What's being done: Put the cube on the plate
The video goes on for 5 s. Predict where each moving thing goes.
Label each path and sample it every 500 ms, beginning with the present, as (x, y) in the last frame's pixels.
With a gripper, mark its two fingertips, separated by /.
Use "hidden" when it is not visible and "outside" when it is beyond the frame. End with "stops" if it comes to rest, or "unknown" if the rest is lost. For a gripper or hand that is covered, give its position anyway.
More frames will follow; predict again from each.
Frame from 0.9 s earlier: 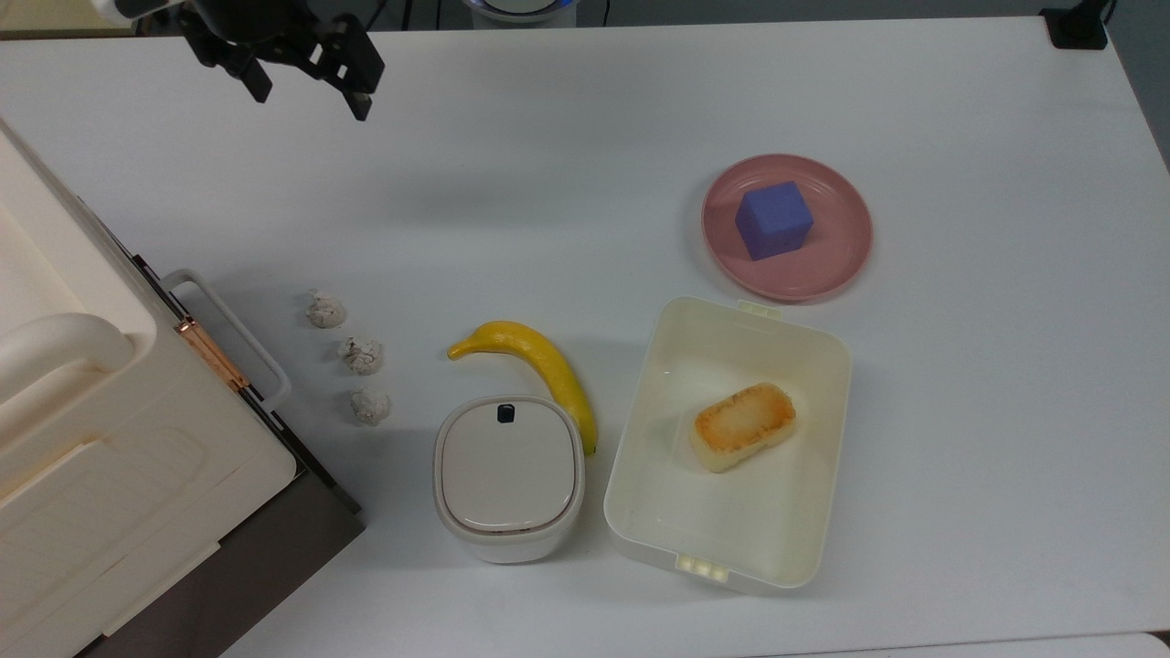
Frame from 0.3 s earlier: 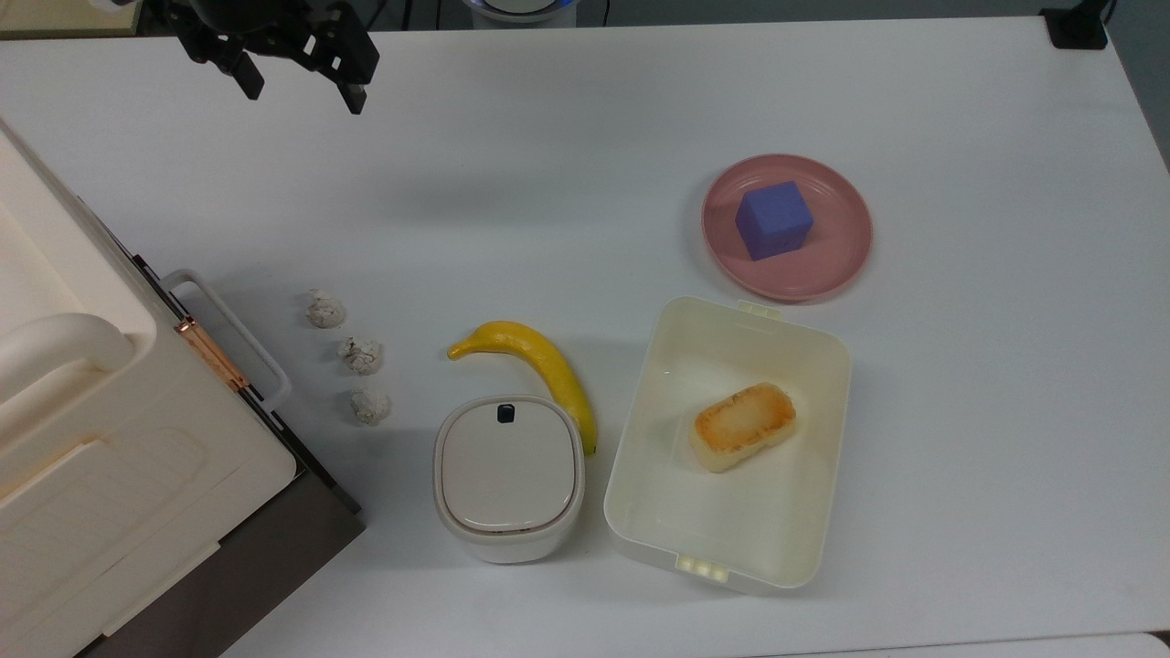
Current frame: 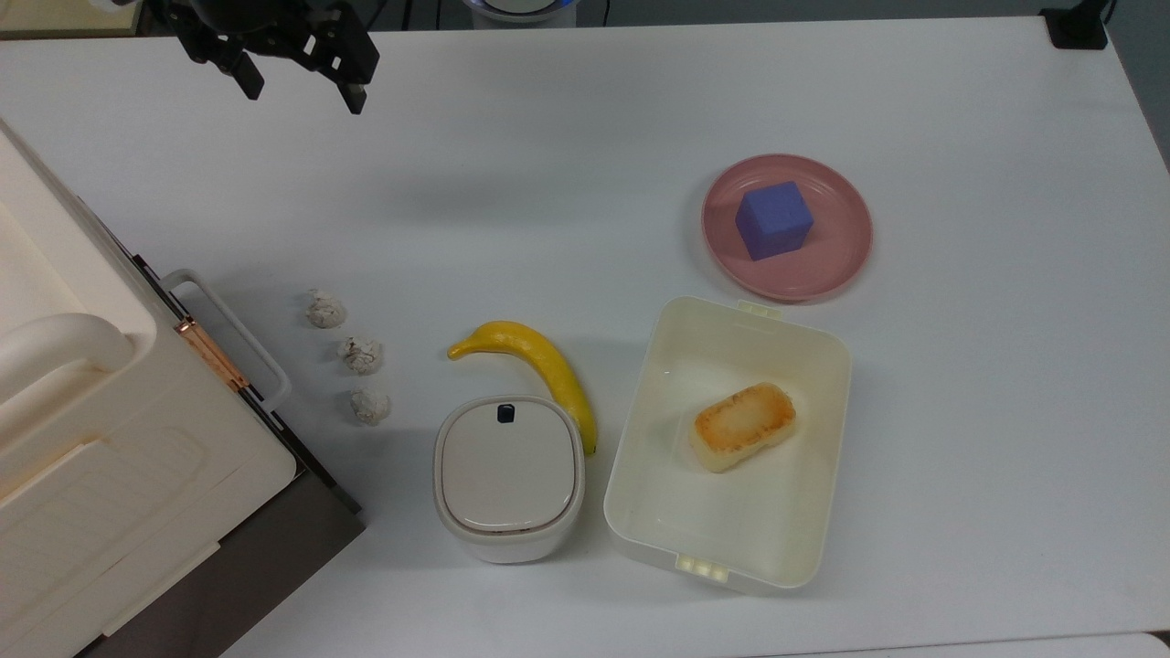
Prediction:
blue cube: (775, 221) (775, 221) (775, 221) (775, 221) (775, 221) (775, 221) (775, 221) (775, 221) (775, 218) (769, 208) (646, 219)
gripper: (263, 91)/(357, 105) (279, 105)/(372, 113) (348, 138)/(441, 133) (311, 120)/(405, 117) (294, 111)/(389, 109) (375, 127)/(469, 116) (586, 158)/(671, 134) (725, 197)/(797, 171) (767, 215)/(833, 193) (764, 216)/(806, 204) (616, 202)/(668, 198)

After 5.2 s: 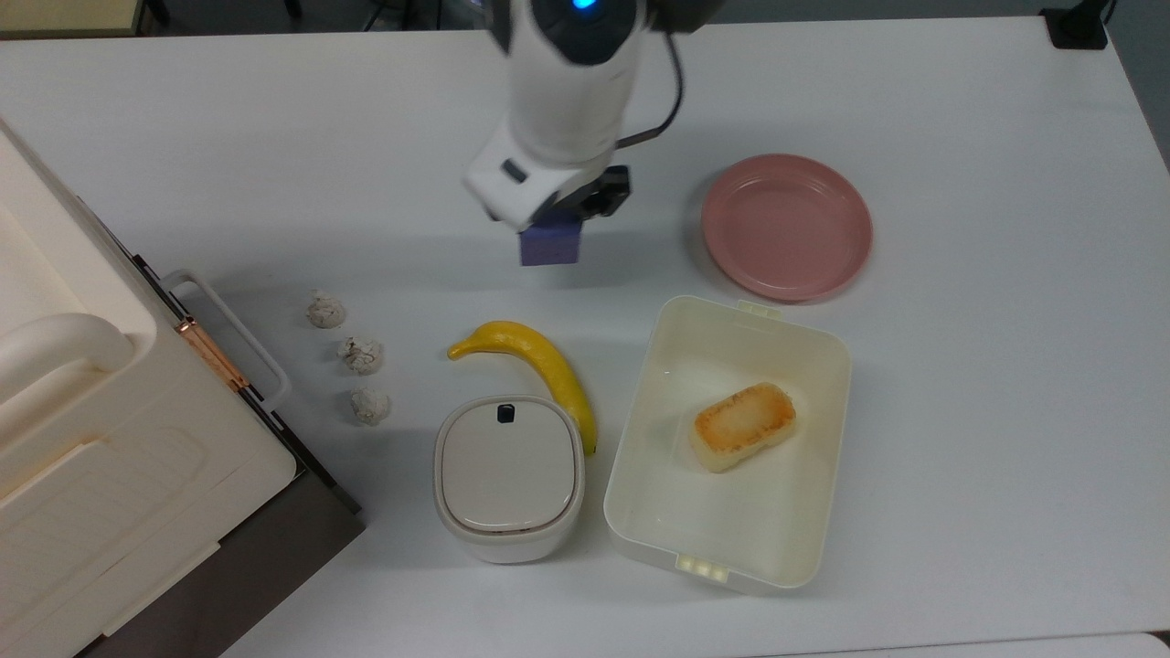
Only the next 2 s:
blue cube: (550, 230) (585, 227) (723, 202) (787, 224) (770, 249)
gripper: (521, 224)/(571, 223) (559, 219)/(610, 216) (713, 191)/(760, 185) (766, 214)/(823, 209) (752, 218)/(830, 216)

